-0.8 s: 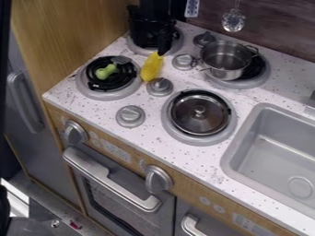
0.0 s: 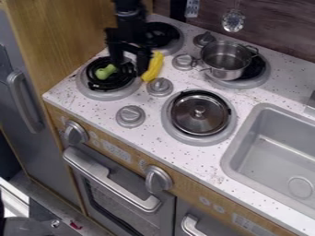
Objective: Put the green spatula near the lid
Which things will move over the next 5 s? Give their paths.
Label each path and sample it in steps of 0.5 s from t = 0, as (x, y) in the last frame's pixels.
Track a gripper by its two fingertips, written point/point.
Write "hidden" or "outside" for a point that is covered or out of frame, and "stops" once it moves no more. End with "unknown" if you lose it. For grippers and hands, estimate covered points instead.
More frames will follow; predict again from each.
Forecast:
green-handled spatula: (113, 67) (113, 67) (113, 67) (113, 67) (114, 67) (116, 67) (142, 78) (154, 102) (154, 109) stops
black robot gripper: (117, 65)/(140, 76) (109, 70)/(132, 80) (102, 75)/(123, 83) (94, 80)/(114, 87) (100, 76)/(116, 82) (109, 72)/(121, 78) (136, 83)/(148, 90) (146, 100)/(162, 107) (147, 96)/(167, 105) (150, 87)/(173, 98) (152, 78)/(179, 92)

